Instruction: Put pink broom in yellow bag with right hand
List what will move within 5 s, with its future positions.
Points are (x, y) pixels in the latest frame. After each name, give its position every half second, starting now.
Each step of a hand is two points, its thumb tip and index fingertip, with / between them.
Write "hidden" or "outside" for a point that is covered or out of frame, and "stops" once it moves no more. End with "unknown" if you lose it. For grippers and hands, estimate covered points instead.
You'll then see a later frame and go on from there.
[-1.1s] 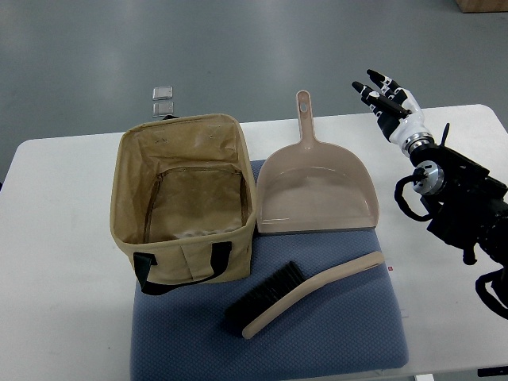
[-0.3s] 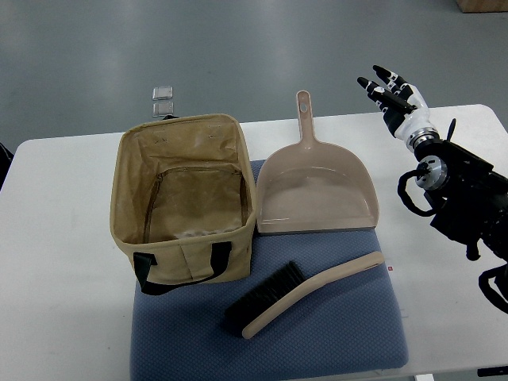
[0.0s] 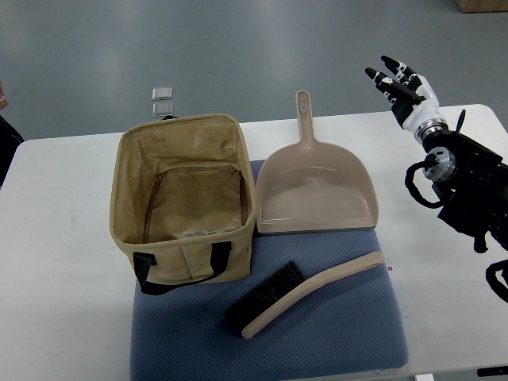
black and white robot hand: (377, 83)/(366, 70) (383, 56)/(372, 50) (382, 105)/(370, 73) (381, 190)/(353, 164) (379, 251)/(349, 226) (368, 281)/(339, 259) (354, 286)/(326, 264) (349, 283)/(324, 262) (343, 280)/(322, 265) (335, 274)/(320, 266) (335, 260)/(321, 253)
human hand with ring: outside (68, 115)/(74, 115) (73, 122)/(79, 121) (68, 133)/(73, 132) (58, 138)/(65, 137) (28, 141)/(35, 141) outside outside (15, 139)/(21, 138) (8, 151)/(14, 151) (11, 146)/(17, 146)

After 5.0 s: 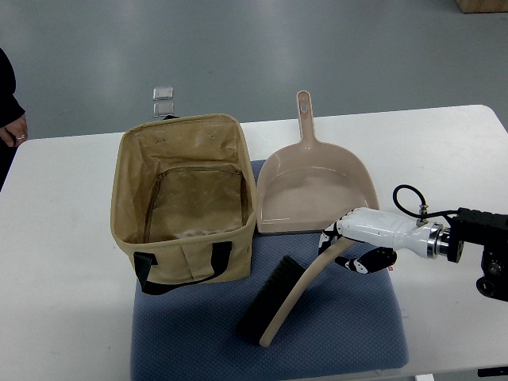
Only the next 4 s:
pink broom with black bristles: (297, 288) (328, 235) (362, 143) (328, 81) (237, 115) (209, 156) (194, 176) stops
black and white robot hand: (335, 260)/(321, 253) (372, 213)/(358, 205) (413, 130)/(400, 119) (382, 66)/(368, 53) (287, 90)/(271, 81) (260, 119)/(240, 107) (276, 108)/(257, 79) (325, 80)/(316, 50) (372, 94)/(360, 85)
human hand with ring: (11, 146)/(17, 146) (9, 147)/(14, 147) (7, 147)/(13, 147) (6, 147)/(12, 147) (5, 147)/(11, 147) (6, 146)/(12, 147) (10, 143)/(15, 143) (9, 147)/(14, 147) (2, 159)/(7, 157)

